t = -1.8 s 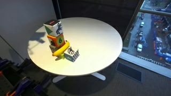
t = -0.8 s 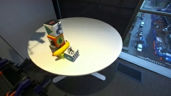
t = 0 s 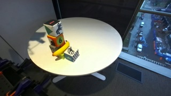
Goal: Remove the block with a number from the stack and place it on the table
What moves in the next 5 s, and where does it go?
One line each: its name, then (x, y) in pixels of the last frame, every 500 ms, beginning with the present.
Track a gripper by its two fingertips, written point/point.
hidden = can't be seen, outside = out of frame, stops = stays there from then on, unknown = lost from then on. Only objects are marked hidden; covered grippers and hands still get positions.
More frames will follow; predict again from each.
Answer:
gripper: outside outside outside outside outside (43, 1)/outside (45, 5)/(35, 3) (45, 5)/(35, 3) (47, 8)/(37, 5) (50, 13)/(39, 11) (54, 17)/(43, 15)

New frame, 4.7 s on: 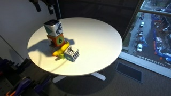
white zebra fabric block: (53, 28) (53, 28) (54, 28) (54, 28) (54, 28) (52, 25) (46, 19) (43, 22) (40, 26) (39, 27) (39, 27)
gripper: (51, 15)/(40, 12) (55, 19)/(45, 16) (57, 22)/(47, 20) (58, 25)/(48, 22) (57, 26)/(51, 25) (52, 22)/(49, 21) (45, 15)/(43, 15) (40, 17)/(38, 16) (39, 24)/(37, 23) (39, 25)/(37, 25) (39, 25)/(37, 25)

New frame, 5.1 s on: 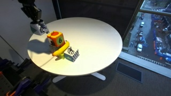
white zebra fabric block: (39, 27) (39, 29) (40, 31) (41, 34) (45, 38) (47, 41) (48, 44) stops
gripper: (39, 25)/(37, 25) (38, 26)/(36, 25) (39, 28)/(37, 28) (41, 32)/(39, 31) (44, 35)/(43, 34) (47, 39)/(46, 39) (48, 42)/(47, 41) (50, 43)/(45, 40) (49, 41)/(42, 38) (46, 35)/(39, 32) (46, 25)/(39, 22)

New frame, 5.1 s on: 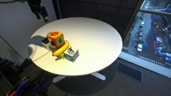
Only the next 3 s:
gripper: (47, 22)/(40, 19) (45, 15)/(39, 12) (39, 7)/(33, 5) outside outside outside outside

